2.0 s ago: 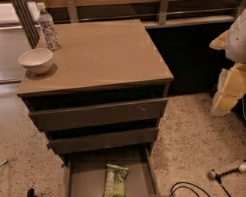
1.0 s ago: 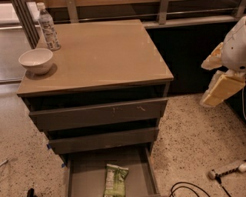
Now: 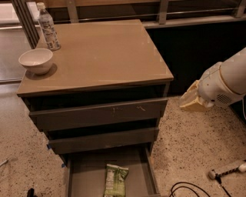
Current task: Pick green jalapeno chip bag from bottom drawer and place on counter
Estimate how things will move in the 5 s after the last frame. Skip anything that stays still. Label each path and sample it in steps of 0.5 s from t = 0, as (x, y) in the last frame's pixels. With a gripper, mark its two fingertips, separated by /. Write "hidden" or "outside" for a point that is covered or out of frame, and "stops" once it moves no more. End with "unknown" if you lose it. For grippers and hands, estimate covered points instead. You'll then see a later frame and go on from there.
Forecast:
robot gripper with yellow fingers: (180, 99)/(180, 107) (168, 112)/(168, 119) (156, 125)/(156, 130) (142, 139)/(142, 144) (142, 142)/(142, 147) (137, 147)/(137, 151) (132, 154)/(132, 157) (131, 156)/(131, 160) (127, 164)/(127, 167) (124, 171)/(124, 174) (123, 175)/(125, 180)

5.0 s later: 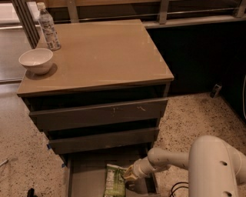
robot gripper with yellow fingers: (123, 175)/(125, 180) (126, 175)/(127, 181) (129, 172)/(128, 183) (130, 167)/(129, 186) (129, 167)/(128, 182) (128, 165)/(126, 180) (125, 164)/(123, 179) (122, 169)/(121, 175) (121, 171)/(121, 174) (122, 170)/(122, 173) (122, 168)/(123, 170)

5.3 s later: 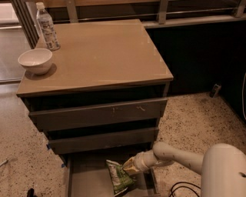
green jalapeno chip bag: (120, 177) (120, 170) (120, 166) (120, 163) (117, 157) (116, 154) (116, 149) (116, 135) (115, 122) (114, 103) (114, 88)
robot gripper with yellow fingers: (122, 167)/(123, 169) (123, 159)/(123, 161) (123, 155)/(124, 157) (124, 151)/(124, 154) (122, 144)/(122, 147) (120, 140)/(121, 143) (121, 135)/(121, 139) (121, 119)/(122, 123) (122, 104)/(123, 107) (122, 83)/(122, 86) (121, 67)/(122, 70)

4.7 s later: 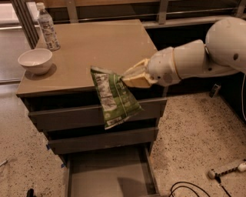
green jalapeno chip bag: (114, 97) (114, 83) (114, 69) (115, 57) (112, 53) (109, 53) (108, 57) (107, 60) (107, 61) (107, 61) (106, 68)
robot gripper with yellow fingers: (121, 76)/(122, 79) (121, 62)/(122, 65) (121, 48)/(122, 51) (121, 36)/(121, 38) (117, 32)/(118, 34) (113, 33)/(114, 35) (111, 37)/(111, 40) (110, 40)/(110, 43) (109, 41)/(110, 44) (109, 41)/(110, 44) (113, 31)/(110, 52)

